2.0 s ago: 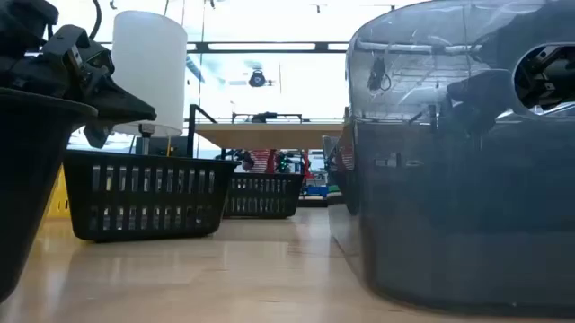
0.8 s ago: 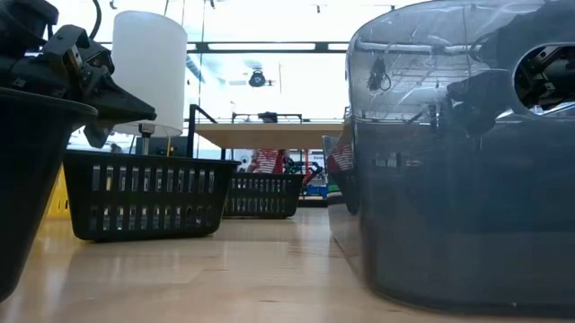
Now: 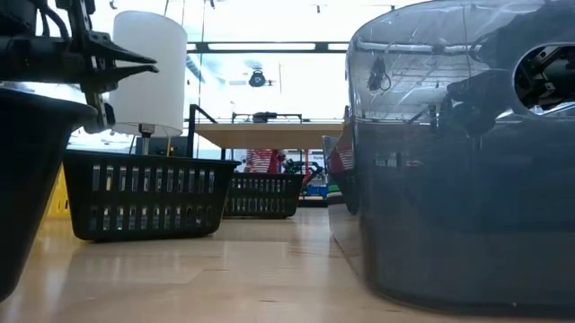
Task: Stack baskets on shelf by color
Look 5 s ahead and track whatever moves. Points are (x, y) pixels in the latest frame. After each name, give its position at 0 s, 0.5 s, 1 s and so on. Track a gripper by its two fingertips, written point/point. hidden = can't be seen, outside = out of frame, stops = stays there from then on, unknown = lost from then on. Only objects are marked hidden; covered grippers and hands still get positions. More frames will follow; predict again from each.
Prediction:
black slotted basket: (9, 193) (9, 193) (9, 193) (9, 193) (9, 193) (9, 193) (9, 193) (9, 193) (9, 188) (7, 164) (4, 157)
yellow slotted basket: (88, 192) (88, 192) (88, 192) (88, 192) (88, 192) (88, 192) (88, 192) (88, 192) (87, 192) (84, 182) (99, 141)
robot's left gripper: (155, 62)/(154, 59) (142, 63)/(143, 60) (79, 136)/(90, 127) (96, 143)/(101, 139) (104, 146)/(103, 142) (102, 146)/(98, 142) (126, 143)/(109, 143) (115, 175)/(95, 176) (110, 192)/(90, 193) (100, 189)/(99, 189) (134, 132)/(134, 132)
robot's right gripper: (449, 90)/(448, 91) (446, 72)/(445, 74) (442, 59)/(441, 60) (433, 73)/(433, 75) (434, 80)/(433, 81) (432, 82)/(432, 83) (432, 82)/(432, 83) (431, 90)/(431, 92) stops

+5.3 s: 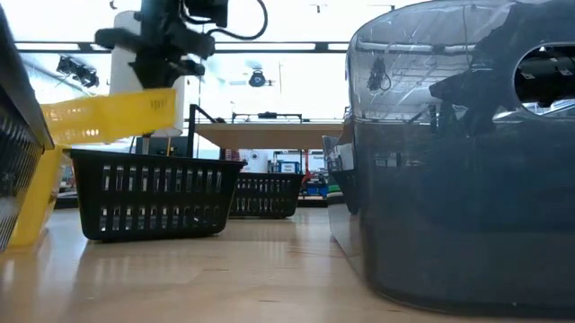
yellow slotted basket: (108, 117) (139, 70) (170, 23) (128, 4) (49, 16) (21, 85) (3, 155) (2, 184) stops
yellow slotted basket: (18, 195) (18, 195) (18, 195) (18, 195) (18, 195) (8, 194) (2, 193) stops
robot's left gripper: (160, 109)/(160, 109) (231, 30)/(231, 29) (224, 24)/(224, 24) (140, 21)/(140, 21) (51, 34)/(51, 34) outside outside outside outside outside outside

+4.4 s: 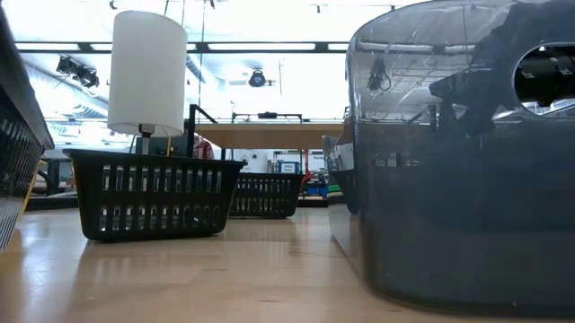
yellow slotted basket: (2, 184) (2, 184) (9, 184) (43, 184) stops
yellow slotted basket: (2, 193) (2, 193) (9, 192) (43, 190) stops
robot's left gripper: outside outside outside (47, 183)/(43, 187) (48, 141)/(43, 139) outside outside outside outside outside outside

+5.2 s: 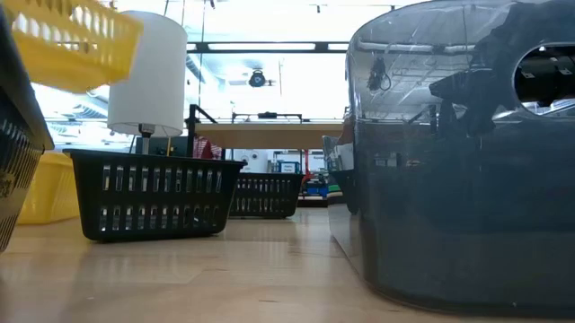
yellow slotted basket: (65, 40) (49, 88) (52, 121) (49, 134) (46, 147) (43, 160) (46, 166) (48, 173) (50, 178) stops
robot's left gripper: outside outside outside outside (2, 119)/(8, 120) outside/(0, 117) outside outside outside/(1, 157) (34, 127)/(47, 123) (77, 60)/(76, 26)

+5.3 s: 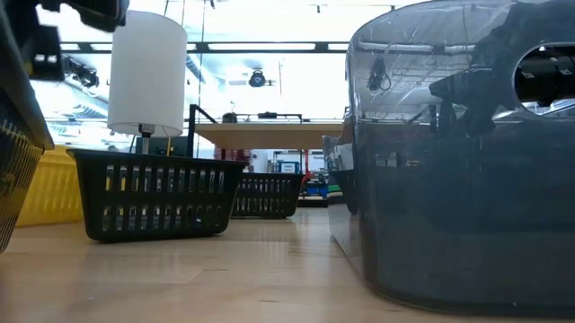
black slotted basket: (2, 153) (2, 153) (2, 153) (2, 153) (2, 150) (1, 129) (13, 55) (100, 44) (141, 83) (123, 115) (133, 124)
robot's left gripper: outside outside outside outside outside outside outside (130, 90)/(130, 89) (175, 120)/(175, 120) (146, 127)/(147, 127) (146, 129)/(147, 129)

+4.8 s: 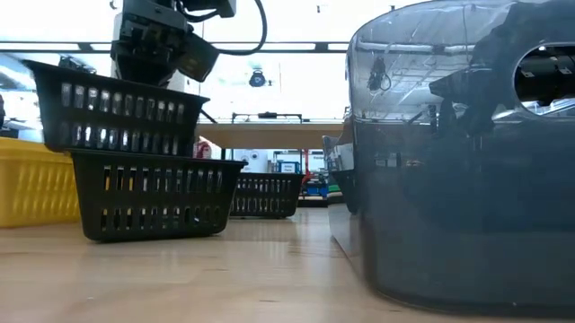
black slotted basket: (119, 115) (155, 137) (159, 146) (166, 155) (172, 173) (173, 183) stops
black slotted basket: (154, 195) (154, 195) (155, 195) (162, 195) (170, 196) stops
robot's left gripper: (139, 128)/(140, 127) (155, 129)/(155, 129) (164, 126)/(164, 126) (167, 139)/(168, 139) (157, 145)/(163, 139) (195, 134)/(205, 126) (180, 152)/(181, 151) (185, 152)/(185, 152) (250, 145)/(248, 143) (252, 171)/(253, 171) (238, 200)/(238, 202)

